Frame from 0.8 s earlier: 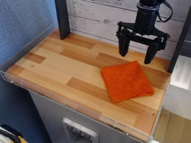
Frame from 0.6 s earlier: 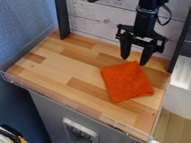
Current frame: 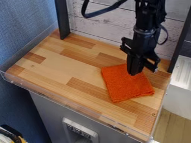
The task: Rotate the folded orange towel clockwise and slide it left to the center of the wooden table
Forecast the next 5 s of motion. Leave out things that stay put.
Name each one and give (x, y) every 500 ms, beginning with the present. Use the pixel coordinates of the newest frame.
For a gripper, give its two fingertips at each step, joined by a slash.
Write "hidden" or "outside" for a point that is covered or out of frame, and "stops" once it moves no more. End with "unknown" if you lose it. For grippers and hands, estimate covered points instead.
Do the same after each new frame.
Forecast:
folded orange towel: (127, 81) (126, 81) (126, 82) (120, 85) (109, 86) (99, 84) (92, 80) (91, 79) stops
black robot gripper: (130, 74)/(133, 76) (132, 84)/(134, 86) (130, 91)/(133, 93) (126, 94)/(129, 96) (116, 93)/(120, 94) (107, 88)/(111, 90) (101, 83)/(104, 85) (97, 66)/(113, 71) (101, 47)/(121, 52) (103, 42)/(123, 47) (105, 39)/(124, 44)

